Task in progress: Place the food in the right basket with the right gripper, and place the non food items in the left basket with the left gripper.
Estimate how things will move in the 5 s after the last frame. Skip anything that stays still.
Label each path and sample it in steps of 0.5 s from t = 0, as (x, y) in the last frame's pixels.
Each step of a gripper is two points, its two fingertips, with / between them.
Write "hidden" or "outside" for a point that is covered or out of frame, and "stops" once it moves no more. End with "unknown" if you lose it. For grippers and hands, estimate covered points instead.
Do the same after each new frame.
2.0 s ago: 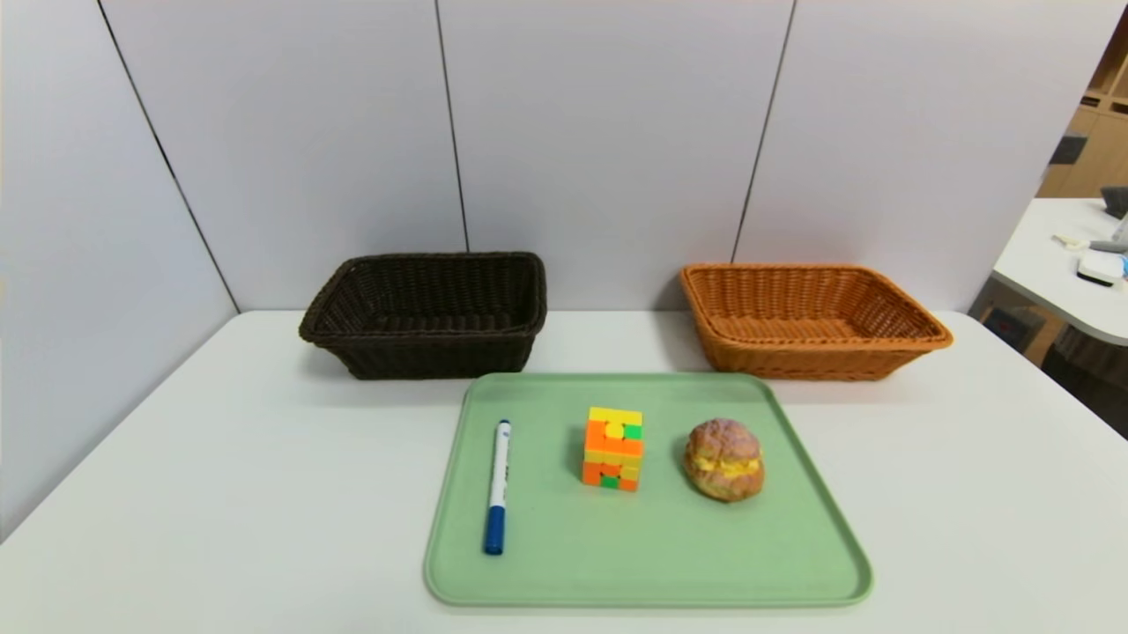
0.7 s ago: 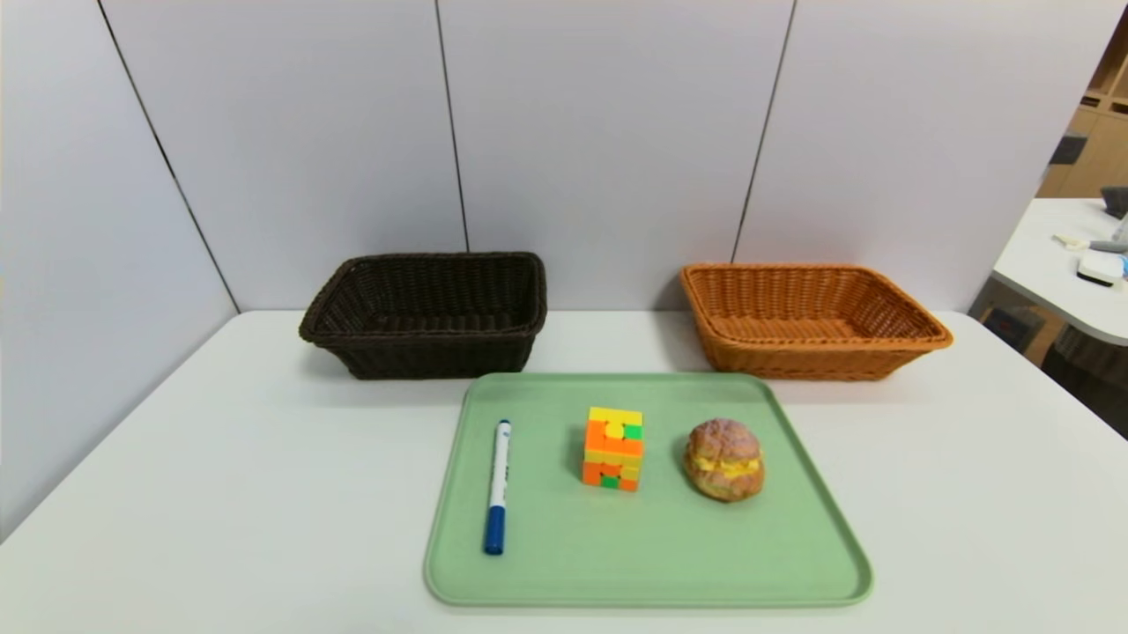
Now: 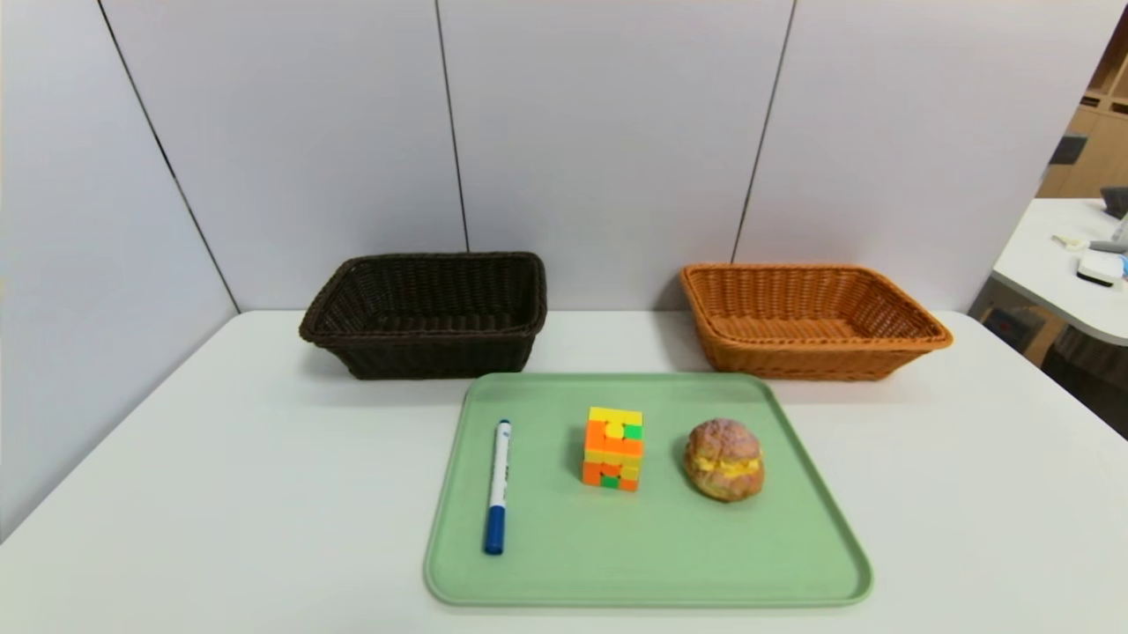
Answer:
robot's left gripper: outside outside (32, 477)/(151, 502) (176, 426)/(270, 455) (331, 432)/(413, 457) (396, 448)/(486, 467) (429, 455)/(524, 461) (467, 458)/(561, 465) (472, 463)/(562, 472) stops
robot's right gripper: outside outside (1126, 539)/outside (993, 474)/(1079, 435) (865, 484)/(931, 438) (833, 475)/(902, 438) (836, 471)/(910, 437) stops

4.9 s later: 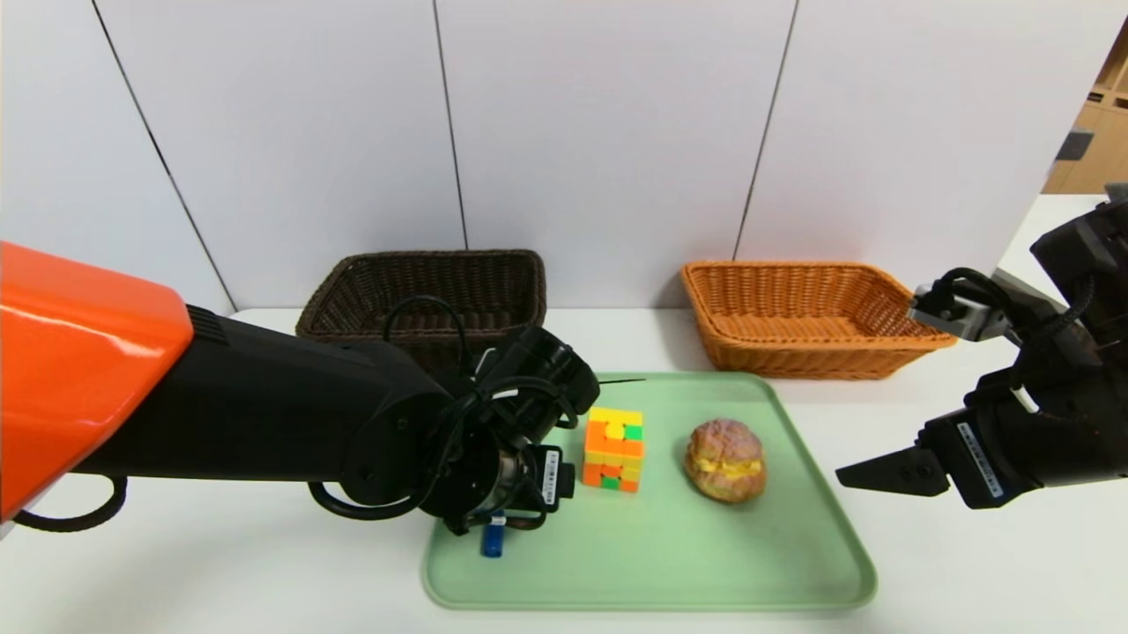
white marker with blue cap: (499, 488) (499, 488) (498, 485) (477, 442) (423, 340) (394, 280) (397, 266) (413, 284) (420, 301) (420, 317) (420, 317)
robot's left gripper: (472, 470)/(560, 478) (482, 471)/(550, 478) (511, 476)/(518, 476) (500, 440)/(507, 441) (424, 329)/(431, 331) (398, 269)/(403, 273) (400, 258)/(403, 263) (419, 286)/(421, 290) (424, 280)/(434, 303) (413, 249)/(441, 290) (424, 263)/(485, 288)
robot's right gripper: (842, 470)/(916, 436) (842, 469)/(916, 435) (844, 469)/(918, 435) (851, 466)/(925, 432) (856, 465)/(931, 432) (863, 475)/(938, 441) (866, 482)/(942, 448) (876, 489)/(954, 456) (879, 491)/(957, 458) (882, 489)/(960, 456) (889, 483)/(969, 452)

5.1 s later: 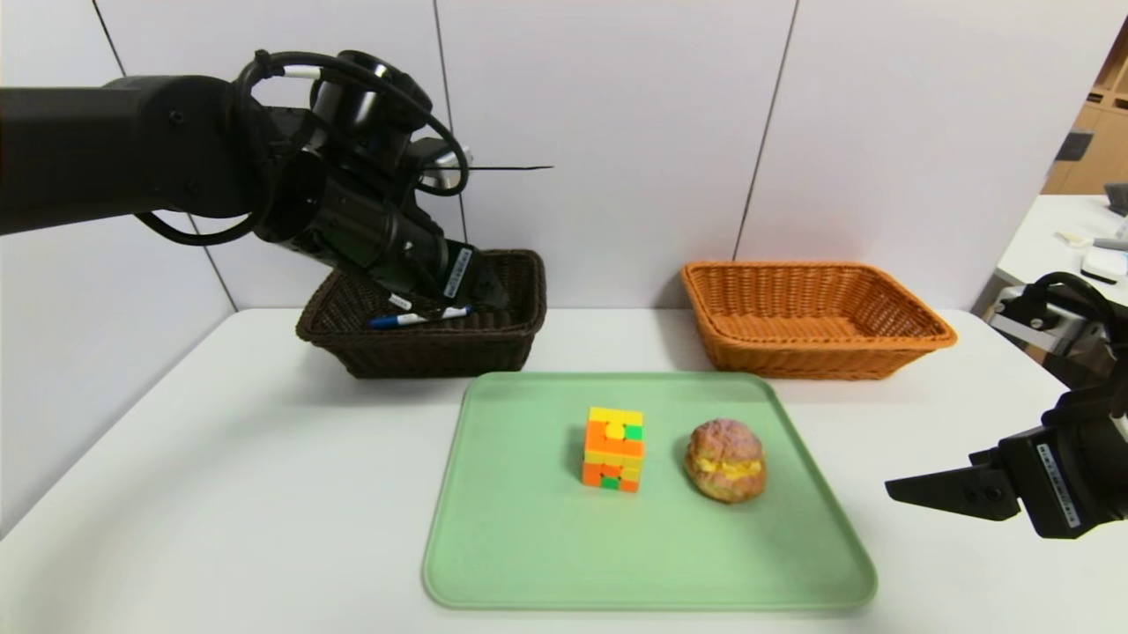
multicolored puzzle cube: (613, 449) (613, 449) (613, 449) (613, 449) (613, 449) (613, 449) (582, 412) (542, 365) (489, 310) (424, 281) (417, 276)
robot's left gripper: (430, 274)/(499, 295) (464, 318)/(559, 333) (509, 395)/(614, 411) (551, 421)/(654, 436) (574, 427)/(670, 442) (571, 436)/(660, 452) (589, 440)/(638, 449) (557, 396)/(608, 406) (472, 295)/(520, 314) (408, 263)/(440, 292) (402, 258)/(423, 287)
robot's right gripper: (892, 481)/(972, 451) (900, 484)/(980, 452) (908, 488)/(989, 455) (913, 490)/(994, 457) (917, 498)/(997, 464) (920, 498)/(1001, 465) (922, 497)/(1004, 464) (923, 494)/(1005, 460) (923, 486)/(1004, 453) (921, 486)/(1001, 453) (914, 492)/(994, 458)

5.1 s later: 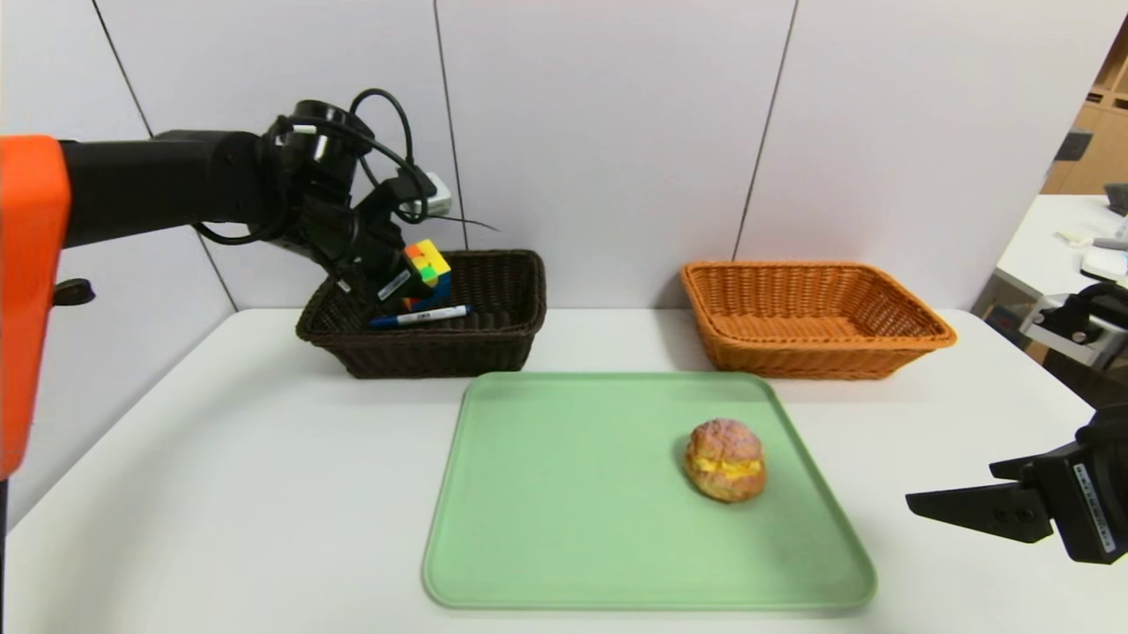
multicolored puzzle cube: (420, 276) (429, 298) (432, 299) (425, 311) stops
robot's left gripper: (409, 260)/(429, 288) (426, 285)/(447, 308) (428, 289)/(450, 311) (426, 281)/(452, 306) (418, 266)/(455, 299) (365, 225)/(423, 249) (356, 309)/(434, 322) (387, 410)/(474, 449) (383, 426)/(468, 478) (384, 427)/(468, 481) (391, 422)/(474, 474)
robot's right gripper: (913, 494)/(993, 460) (912, 502)/(993, 468) (913, 505)/(993, 471) (916, 506)/(997, 472) (919, 505)/(999, 470) (912, 482)/(992, 447) (853, 462)/(925, 420) (780, 463)/(848, 417) (724, 450)/(793, 413) (697, 464)/(762, 429) (691, 473)/(755, 436)

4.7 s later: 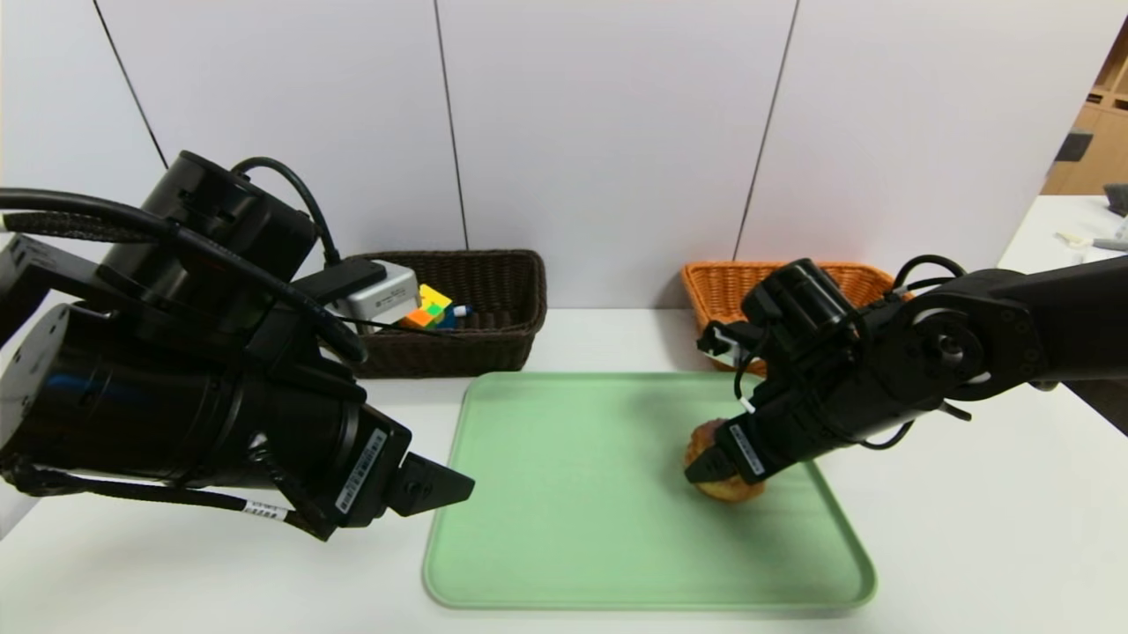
cream puff: (724, 460) (724, 460) (722, 427) (741, 355) (789, 263) (829, 258) (828, 286) (822, 313) (825, 326) (814, 326) (814, 326)
robot's left gripper: (385, 427)/(469, 480) (393, 420)/(476, 472) (393, 420)/(477, 471) (394, 414)/(478, 465) (394, 413)/(478, 464) (395, 412)/(477, 463) (394, 413)/(477, 465) (394, 412)/(477, 464) (389, 405)/(473, 456) (348, 322)/(437, 359) (259, 309)/(353, 346)
robot's right gripper: (693, 469)/(757, 433) (690, 476)/(752, 438) (706, 463)/(738, 444) (712, 364)/(746, 349) (781, 260)/(817, 251) (821, 263)/(854, 255) (810, 298)/(840, 290) (795, 312)/(843, 300) (792, 307)/(850, 293) (826, 259)/(898, 244) (902, 259)/(992, 248)

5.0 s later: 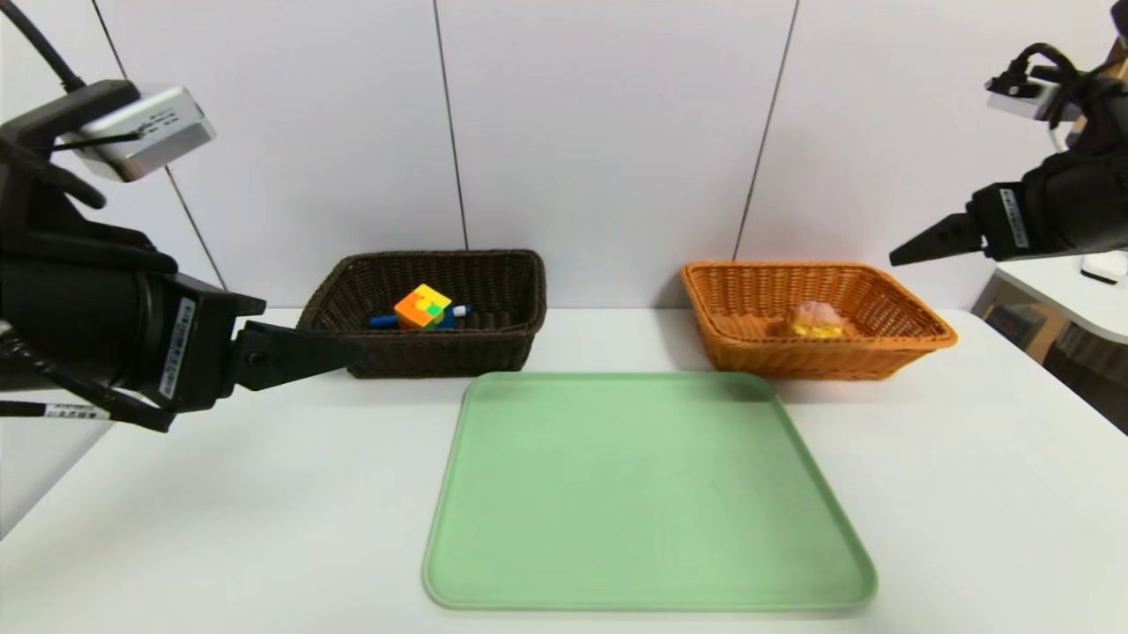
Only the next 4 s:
robot's left gripper: (259, 309)/(353, 346) (144, 393)/(242, 439) (22, 474)/(138, 522) outside/(87, 608) outside outside outside outside outside
robot's right gripper: (902, 259)/(992, 248) (1058, 369)/outside outside outside outside outside outside outside/(1055, 488) outside

